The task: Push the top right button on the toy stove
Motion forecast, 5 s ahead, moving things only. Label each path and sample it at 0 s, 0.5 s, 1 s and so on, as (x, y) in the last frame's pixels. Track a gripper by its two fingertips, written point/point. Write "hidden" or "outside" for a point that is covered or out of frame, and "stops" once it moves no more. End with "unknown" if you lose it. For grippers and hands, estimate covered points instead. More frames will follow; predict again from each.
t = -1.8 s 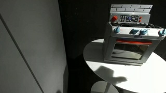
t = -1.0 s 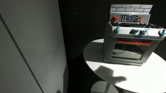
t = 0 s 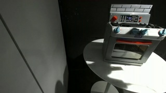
black robot gripper: outside outside (163, 10)/(165, 10) (163, 10)/(165, 10) (160, 10)/(165, 10) (155, 10)/(163, 10) (150, 13)/(161, 13) (147, 14)/(160, 14) (146, 14)/(160, 15) (145, 14)/(159, 14) (145, 15)/(158, 16)

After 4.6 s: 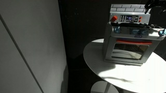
black robot gripper: (145, 14)/(159, 14) (144, 15)/(158, 16) (143, 17)/(157, 18) (143, 18)/(156, 19) (142, 18)/(156, 19) (142, 18)/(156, 19) (142, 18)/(155, 19) (141, 19)/(155, 20) stops

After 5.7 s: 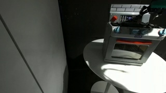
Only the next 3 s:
black robot gripper: (140, 19)/(153, 19) (140, 18)/(153, 19) (140, 18)/(154, 19) (141, 17)/(156, 18) (147, 16)/(161, 16) (154, 12)/(165, 13) (161, 8)/(165, 9)

